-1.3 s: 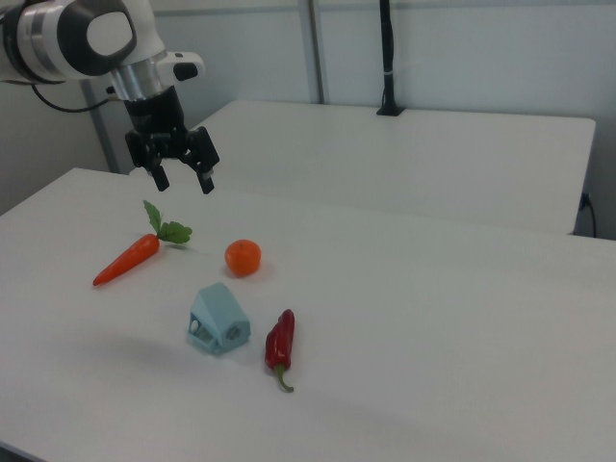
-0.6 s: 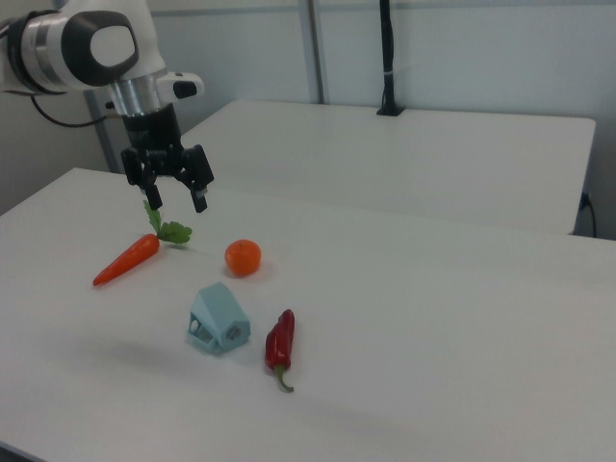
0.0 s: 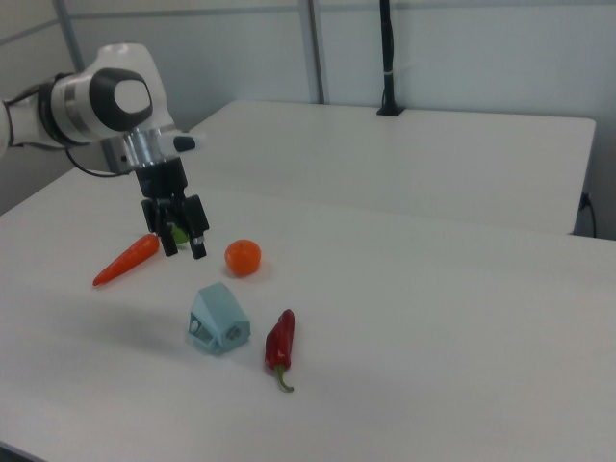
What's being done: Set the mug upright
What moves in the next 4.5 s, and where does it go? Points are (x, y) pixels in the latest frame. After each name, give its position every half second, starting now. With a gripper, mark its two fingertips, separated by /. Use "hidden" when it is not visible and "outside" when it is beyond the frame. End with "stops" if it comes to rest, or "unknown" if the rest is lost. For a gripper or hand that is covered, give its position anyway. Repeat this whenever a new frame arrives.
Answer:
light blue faceted mug: (218, 319) (218, 319) (218, 319) (212, 317) (204, 316) (189, 284) (185, 283) (183, 289) stops
robot gripper: (172, 254)/(199, 257) (188, 270)/(209, 277) (203, 285)/(220, 298) (207, 294)/(219, 305) (209, 302)/(217, 310) (198, 277)/(206, 282) (193, 273)/(205, 276) (190, 272)/(207, 274) (184, 240)/(215, 242) (179, 209)/(222, 213)

